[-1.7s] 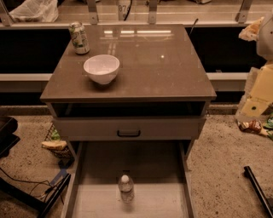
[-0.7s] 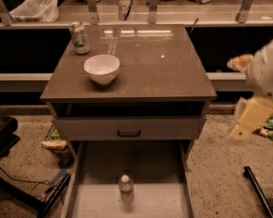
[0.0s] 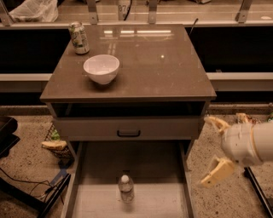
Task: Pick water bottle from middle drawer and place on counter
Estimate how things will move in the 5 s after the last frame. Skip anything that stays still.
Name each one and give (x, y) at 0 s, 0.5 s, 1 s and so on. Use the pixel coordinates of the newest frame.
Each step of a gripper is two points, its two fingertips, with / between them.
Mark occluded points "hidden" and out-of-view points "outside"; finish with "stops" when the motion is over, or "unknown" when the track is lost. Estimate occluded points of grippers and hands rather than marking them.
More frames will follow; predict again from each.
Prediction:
robot gripper with yellow fingers: (206, 119)/(199, 185) (197, 131)/(187, 194) (194, 135)/(183, 197) (178, 143)/(169, 201) (162, 150)/(155, 206) (147, 156)/(144, 209) (134, 161)/(136, 212) (133, 163)/(134, 209) (128, 169)/(128, 201) (125, 174)/(123, 195) (125, 175)/(123, 195)

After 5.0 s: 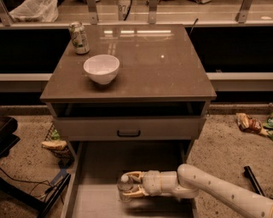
clear plastic water bottle: (125, 189) (125, 188) (128, 178) (134, 162) (139, 147) (150, 133) (157, 116) (161, 104) (163, 97) (172, 73) (175, 57)
robot gripper with yellow fingers: (125, 175)/(123, 195) (124, 174)/(122, 195) (128, 164)/(125, 184) (133, 148)/(129, 168) (139, 133)/(134, 152) (151, 119)/(144, 137) (158, 101)/(149, 119) (162, 88)/(151, 107) (165, 81)/(154, 100) (174, 59)/(162, 75) (177, 44)/(166, 59)

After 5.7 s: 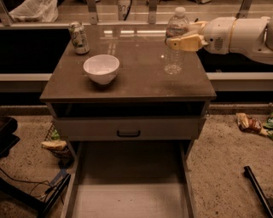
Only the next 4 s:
clear plastic water bottle: (176, 42) (173, 40) (168, 38) (169, 40) (169, 43) (169, 45) (170, 45) (171, 43) (172, 42)
robot gripper with yellow fingers: (178, 29)/(167, 42) (175, 27)/(164, 39) (170, 25)/(160, 37) (171, 27)/(161, 39) (171, 31)/(161, 42) (171, 34)/(161, 45) (171, 34)/(162, 45) (171, 34)/(161, 46) (171, 33)/(160, 48)

